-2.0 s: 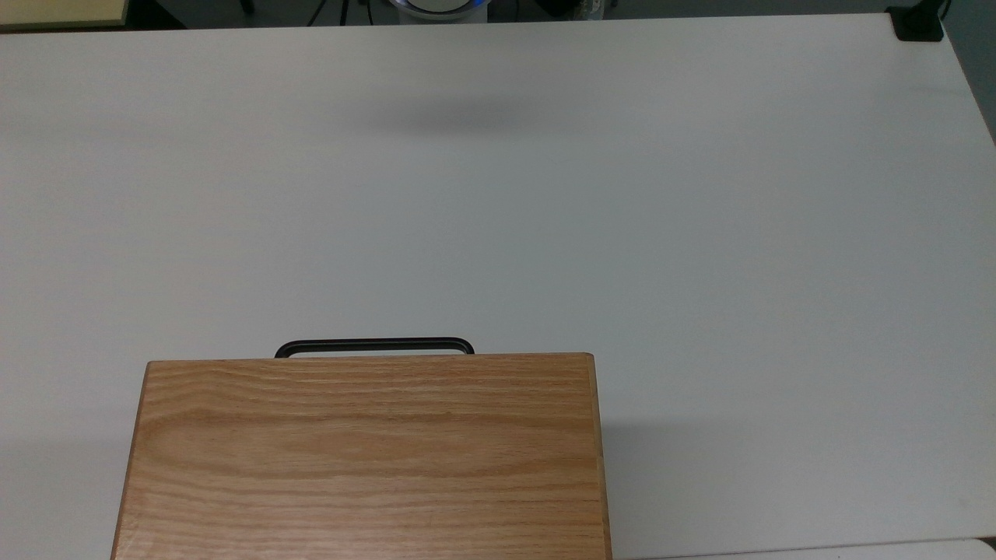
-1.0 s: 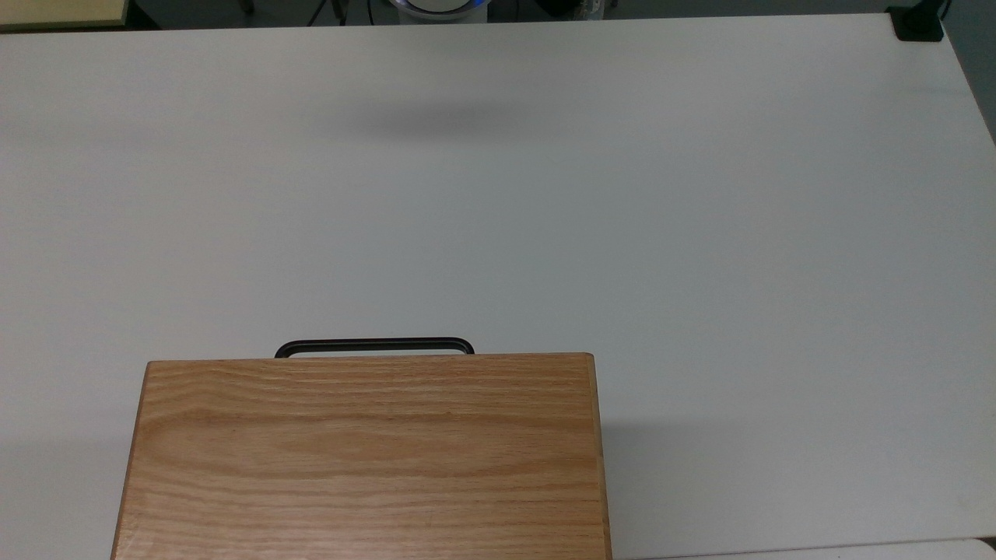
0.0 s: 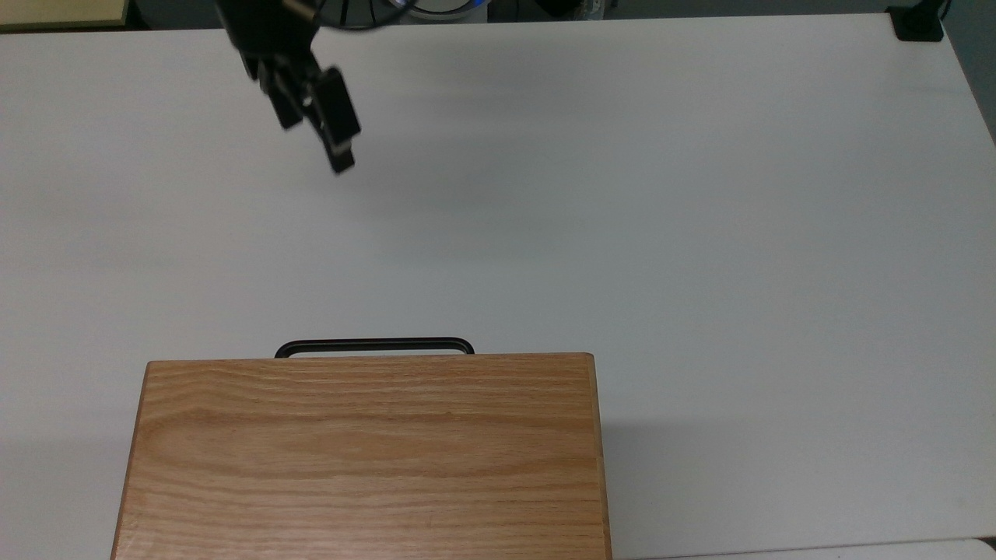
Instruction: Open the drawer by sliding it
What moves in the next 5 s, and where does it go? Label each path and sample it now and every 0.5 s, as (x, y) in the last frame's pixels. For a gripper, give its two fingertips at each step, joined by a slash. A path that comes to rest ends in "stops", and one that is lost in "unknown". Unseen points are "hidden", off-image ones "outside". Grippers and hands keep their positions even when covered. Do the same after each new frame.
gripper: (295, 130)/(341, 168) (366, 229)/(397, 270) (412, 333)/(429, 369) (414, 370)/(418, 383) (399, 377)/(400, 379) (381, 378)/(381, 378) (375, 363)/(380, 374) (355, 325)/(361, 339) (357, 331)/(362, 345) (360, 353)/(364, 367) (358, 353)/(364, 368)

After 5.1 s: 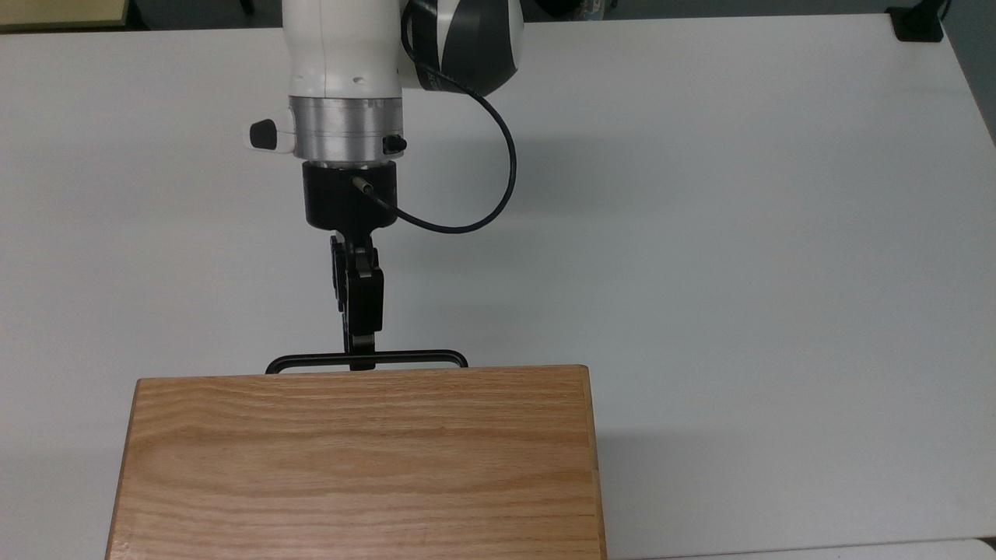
wooden drawer with black handle: (361, 479) (358, 482) (356, 484) (356, 484) (356, 484) (356, 483) (356, 482) (356, 482) (356, 470) (357, 441) (361, 369)
gripper: (357, 351)/(363, 367) (345, 331)/(355, 361) (331, 266)/(347, 287) (338, 301)/(347, 319) (344, 360)/(352, 376) (355, 370)/(361, 380) (364, 375)/(364, 375) (355, 359)/(371, 375) (358, 363)/(365, 370) (357, 351)/(363, 358) (360, 265)/(366, 270)

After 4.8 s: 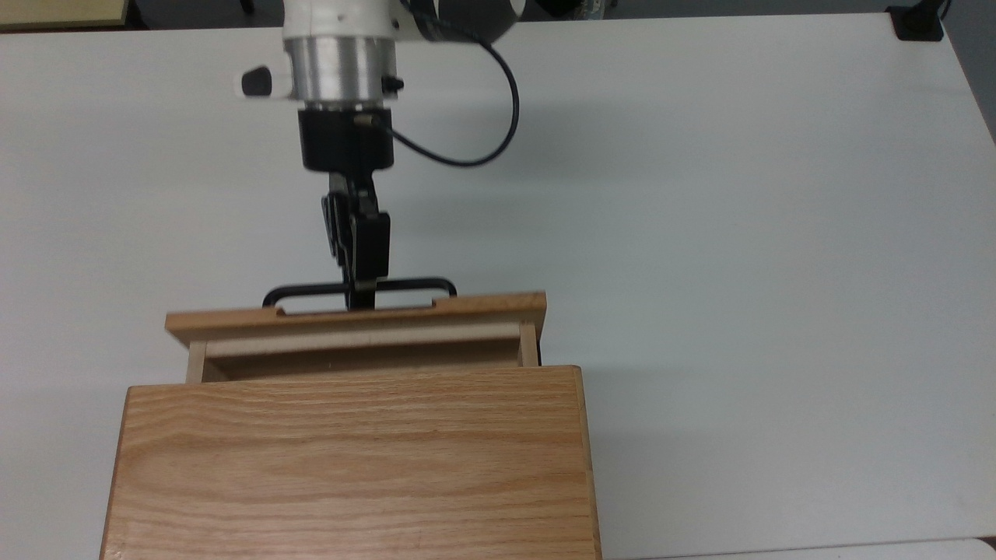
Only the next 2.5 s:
wooden drawer with black handle: (358, 414) (364, 319) (366, 283) (366, 273) stops
gripper: (358, 311)/(364, 317) (365, 215)/(372, 220) (368, 181)/(376, 187) (360, 118)/(396, 141) (323, 24)/(399, 37) (322, 1)/(408, 10)

